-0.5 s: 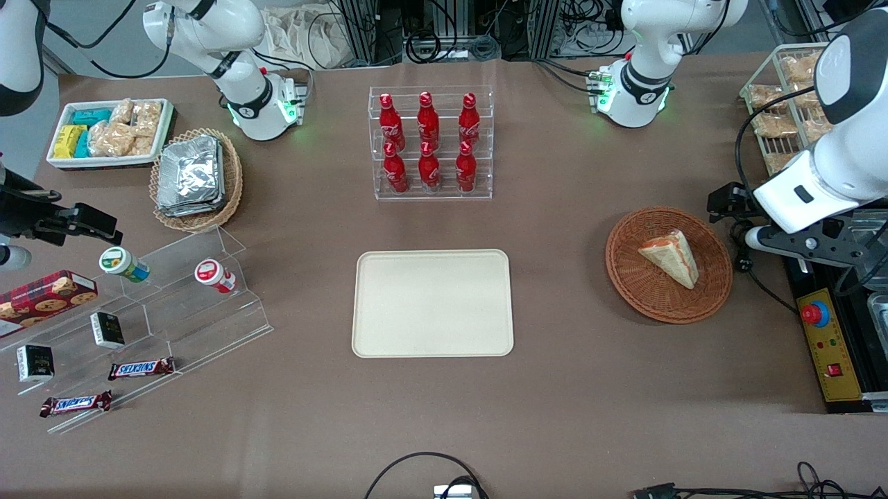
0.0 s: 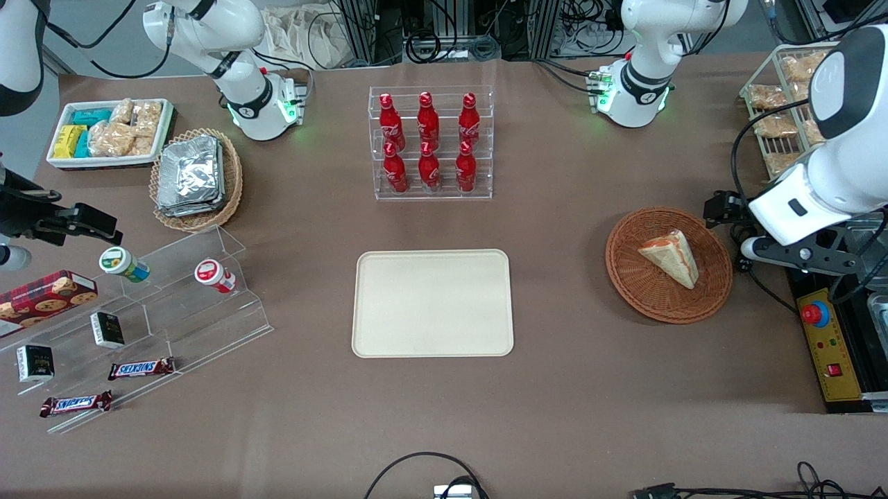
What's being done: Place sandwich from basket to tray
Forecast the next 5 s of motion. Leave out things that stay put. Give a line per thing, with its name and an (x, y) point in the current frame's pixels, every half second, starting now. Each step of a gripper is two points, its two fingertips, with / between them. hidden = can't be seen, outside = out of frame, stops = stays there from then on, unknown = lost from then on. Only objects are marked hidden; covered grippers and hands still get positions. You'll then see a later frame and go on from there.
triangular sandwich: (672, 258) (672, 258) (672, 258) (672, 258) (672, 260) (672, 262) (663, 264) (609, 274) hidden hidden hidden
gripper: (710, 223)/(766, 233) (702, 246)/(746, 230) (676, 257)/(706, 232) (670, 263)/(697, 238) (669, 263)/(693, 238) (668, 262)/(679, 250) (663, 263)/(669, 256) (620, 266)/(629, 262) (512, 285)/(520, 284) (492, 284)/(499, 284) (485, 296)/(512, 295)

